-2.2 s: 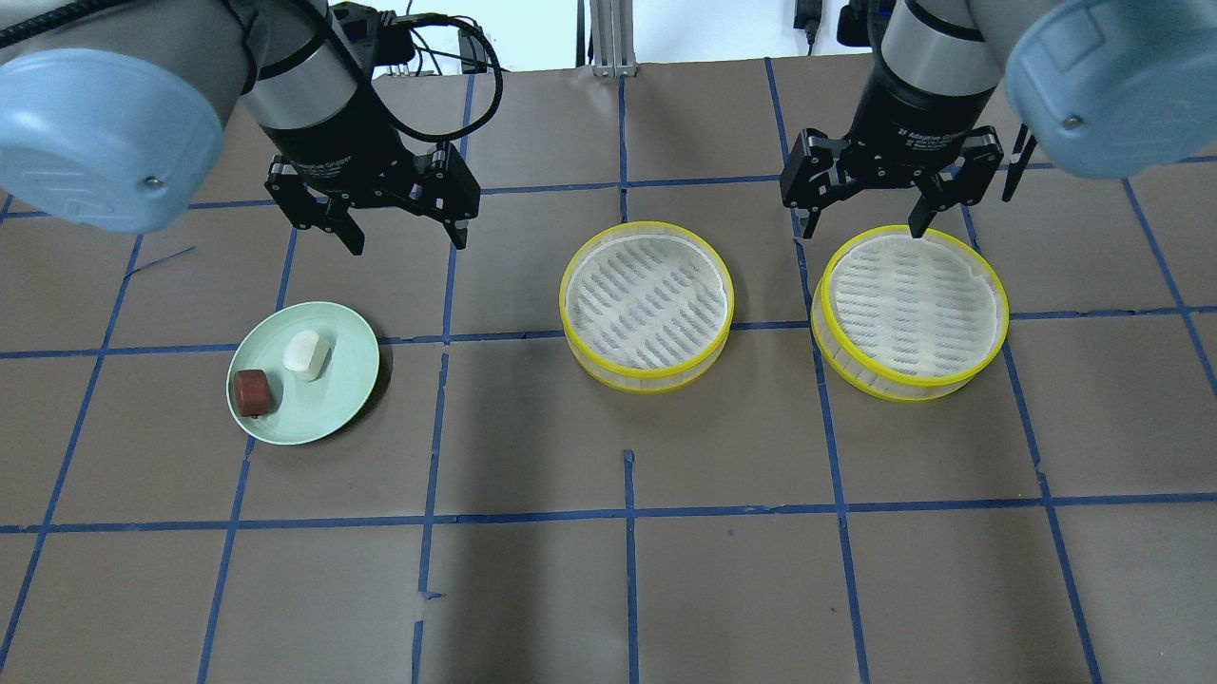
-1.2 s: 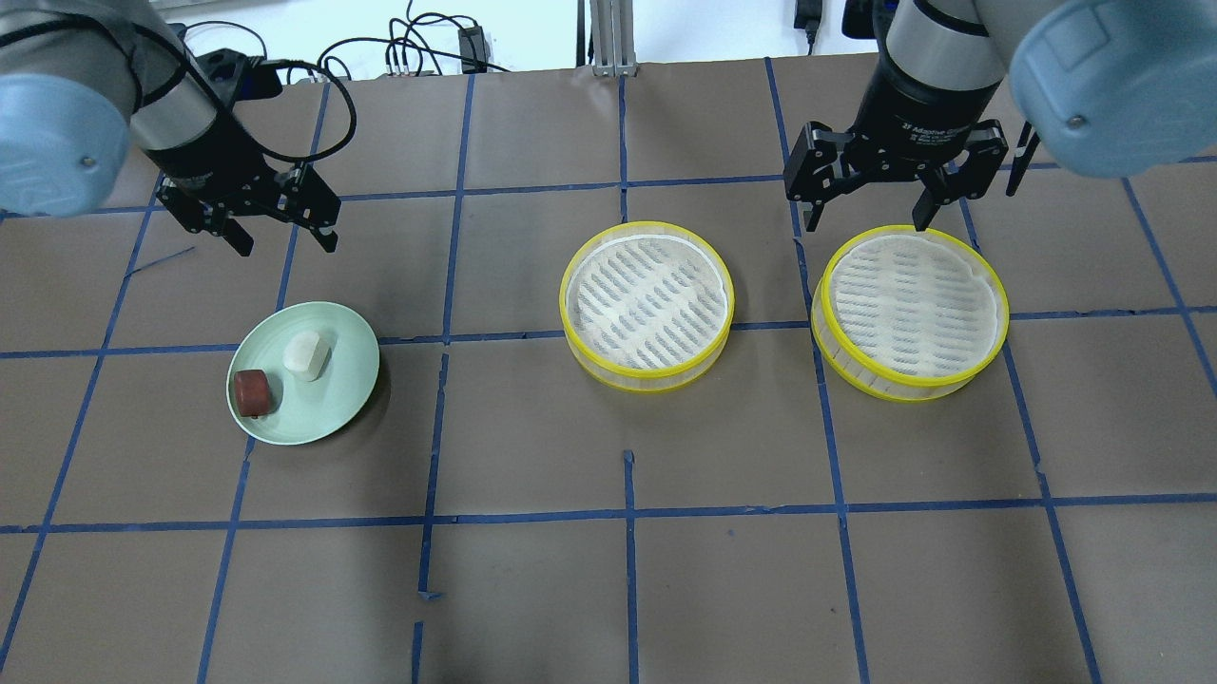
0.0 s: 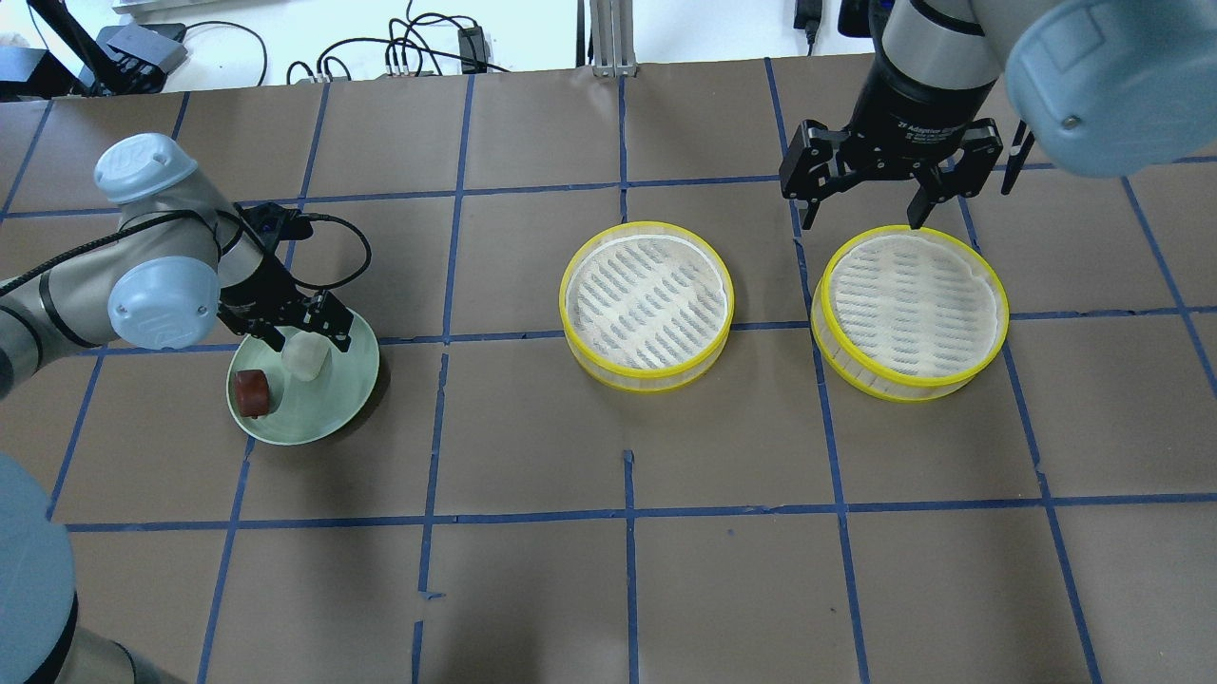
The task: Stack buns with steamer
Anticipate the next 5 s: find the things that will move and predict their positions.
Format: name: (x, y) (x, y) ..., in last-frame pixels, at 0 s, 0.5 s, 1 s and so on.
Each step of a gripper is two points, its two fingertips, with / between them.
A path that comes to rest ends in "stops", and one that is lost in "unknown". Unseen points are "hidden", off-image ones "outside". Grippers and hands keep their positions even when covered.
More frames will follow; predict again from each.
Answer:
white bun: (306, 353) (314, 348) (345, 303) (500, 246) (622, 284) (635, 303) stops
robot's left gripper: (285, 346)/(346, 346) (294, 350)/(338, 350) (336, 296)/(342, 296) (495, 236)/(500, 234) (619, 273)/(626, 271) (625, 291)/(658, 280) (612, 285)/(674, 264) (595, 263)/(662, 244) (502, 228)/(573, 218) (404, 206)/(478, 198) (317, 231)/(388, 230)
robot's right gripper: (808, 220)/(908, 221) (807, 216)/(907, 218) (808, 215)/(907, 216) (810, 214)/(910, 215) (826, 224)/(926, 226) (922, 254)/(1019, 260) (1014, 277)/(1100, 279) (1000, 282)/(1074, 277) (982, 297)/(1047, 292) (973, 316)/(1015, 314) (992, 314)/(999, 314)

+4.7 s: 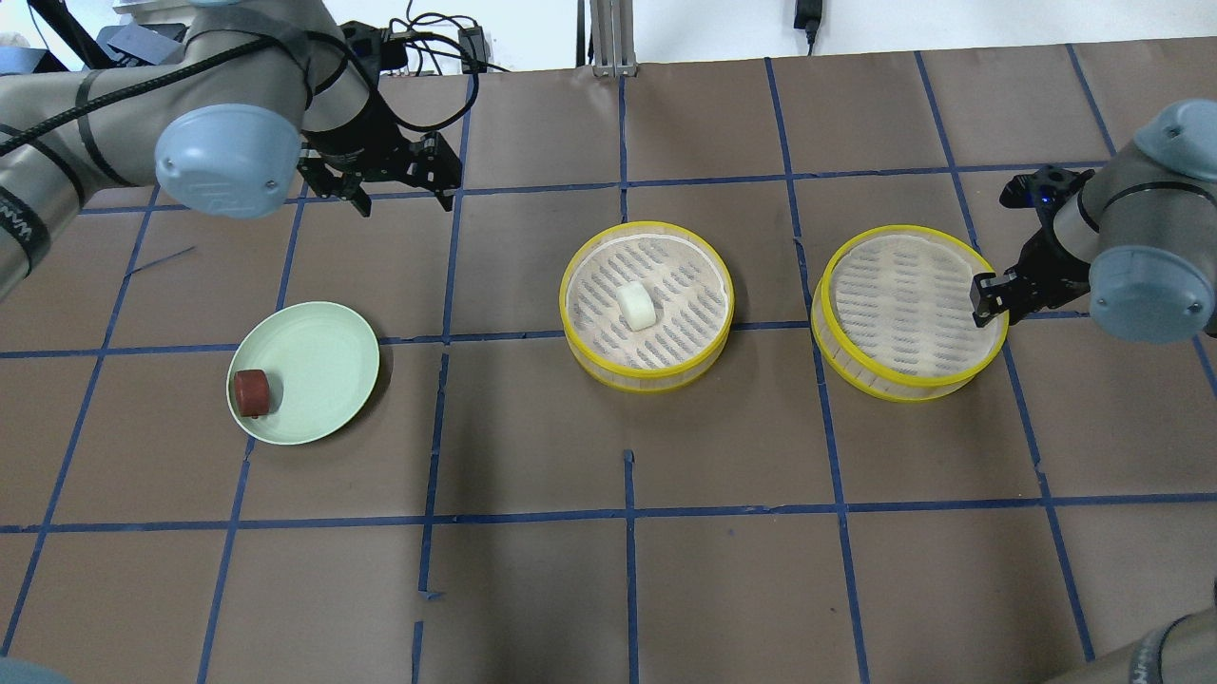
brown bun: (253, 391) (253, 391) (253, 391) (253, 391) (253, 391) (256, 396) (255, 390) (283, 334) (333, 279) (357, 265) (363, 264)
yellow-rimmed steamer basket: (909, 312) (916, 319) (930, 297) (853, 259) (749, 250) (719, 258) (704, 260) (677, 271) (657, 280) stops
robot's left gripper: (372, 211)/(446, 205) (299, 244)/(369, 244) (239, 295)/(303, 297) (230, 335)/(294, 337) (221, 372)/(284, 374) (234, 383)/(284, 386) (255, 382)/(262, 383) (275, 338)/(281, 338) (334, 262)/(340, 261) (357, 253)/(363, 252) (359, 253)/(364, 253)
robot's right gripper: (979, 317)/(1009, 315) (996, 307)/(1003, 307) (1023, 282)/(1030, 281) (945, 250)/(953, 250) (842, 246)/(849, 247) (811, 261)/(818, 262) (799, 264)/(806, 266) (773, 274)/(780, 275) (747, 287)/(754, 288) stops

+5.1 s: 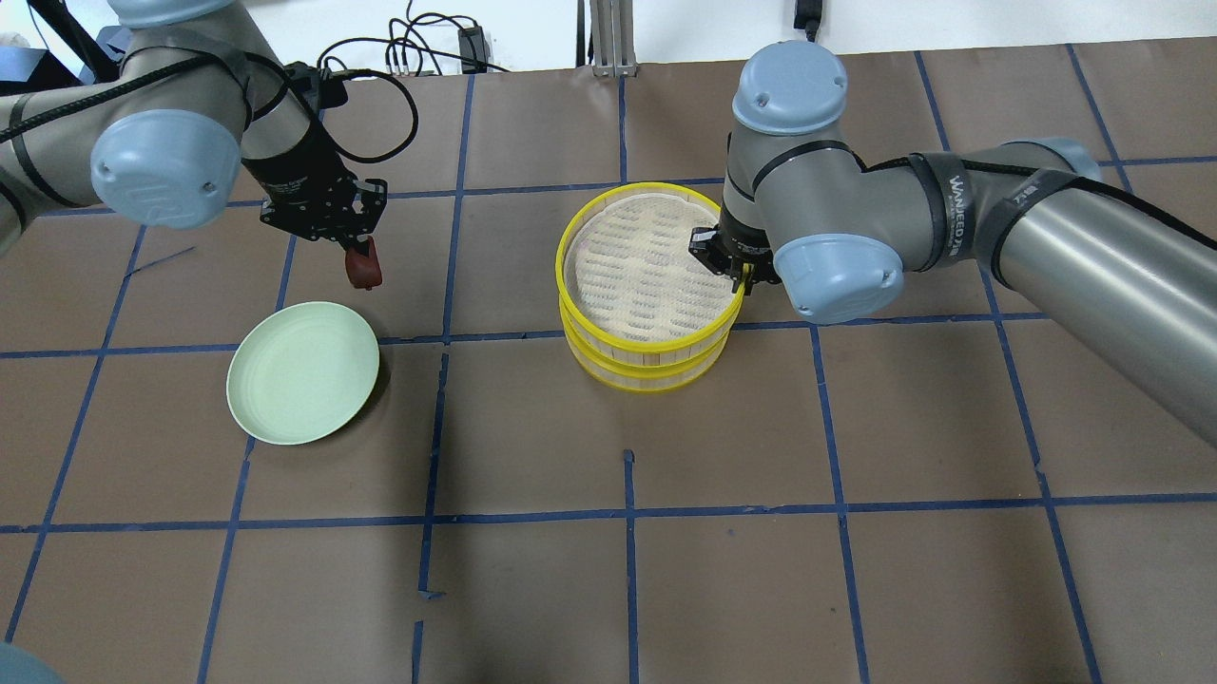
brown bun: (363, 264) (367, 264) (367, 264) (367, 258) (471, 264) (576, 269) (649, 276) (667, 286) stops
robot's left gripper: (359, 253)/(364, 253) (362, 253)/(368, 252) (362, 252)/(367, 252) (363, 247)/(369, 246) (436, 211)/(442, 210) (580, 235)/(586, 233) (638, 273)/(648, 270) (616, 269)/(680, 250) (455, 223)/(540, 211) (292, 242)/(391, 237) (328, 275)/(426, 266)
robot's right gripper: (740, 283)/(748, 284) (735, 287)/(742, 288) (734, 288)/(742, 289) (723, 280)/(755, 286) (762, 236)/(847, 248) (849, 213)/(948, 224) (853, 202)/(953, 214) (853, 199)/(954, 211) (850, 203)/(950, 215) stops

